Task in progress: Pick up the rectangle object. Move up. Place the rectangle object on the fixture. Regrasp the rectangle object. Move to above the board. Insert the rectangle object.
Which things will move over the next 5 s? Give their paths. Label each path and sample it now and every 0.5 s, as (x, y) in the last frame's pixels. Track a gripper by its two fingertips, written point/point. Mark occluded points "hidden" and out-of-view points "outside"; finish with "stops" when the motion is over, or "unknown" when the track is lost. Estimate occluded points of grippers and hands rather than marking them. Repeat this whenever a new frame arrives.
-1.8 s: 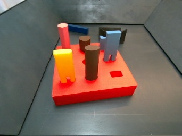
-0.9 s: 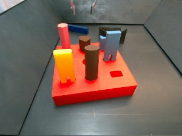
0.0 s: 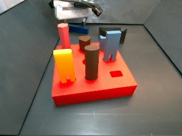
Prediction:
dark blue rectangular block: (78, 29) (78, 29) (78, 29) (77, 29) (77, 27) (76, 22) (76, 13) (77, 7) (78, 0) (83, 0) (90, 0)
gripper: (83, 29)/(70, 31) (83, 30)/(70, 32) (81, 31)/(73, 33) (81, 30)/(75, 32) (80, 30)/(75, 31) (80, 24)/(74, 25) (80, 15)/(74, 16) (80, 6)/(73, 7) outside outside/(80, 0) (97, 1)/(88, 1)

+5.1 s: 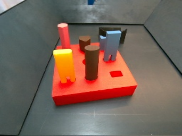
dark blue rectangular block: (91, 0) (101, 0) (109, 0) (114, 1) (114, 8) (114, 21) (114, 24) (113, 29) stops
gripper: (99, 1)/(90, 1) (106, 3)/(97, 3) (115, 3)/(106, 4) (121, 3)/(112, 4) (119, 12)/(111, 12) (118, 27)/(110, 27) (118, 29)/(110, 29) (124, 26)/(107, 25) (127, 12)/(108, 11) outside outside

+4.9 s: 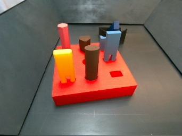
gripper: outside outside outside outside outside outside outside (125, 15)/(106, 15) (124, 27)/(106, 28) (120, 23)/(112, 24) (126, 3)/(118, 3)

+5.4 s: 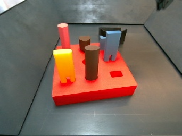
dark blue rectangular block: hidden hidden hidden (94, 2) (92, 4) (96, 6) (101, 10) (109, 15) (113, 20) (115, 23) (118, 28)
gripper: outside outside outside outside outside outside outside (117, 1)/outside (127, 9)/(113, 5) (124, 15)/(113, 9) (123, 25)/(115, 17)

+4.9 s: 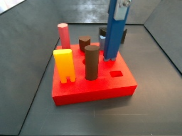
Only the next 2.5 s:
dark blue rectangular block: (117, 26) (122, 37) (127, 47) (124, 51) (123, 54) (121, 60)
gripper: (121, 21)/(113, 14) (130, 35)/(124, 27) (128, 45)/(123, 37) (127, 49)/(121, 41) (127, 48)/(121, 40) (124, 60)/(118, 52)

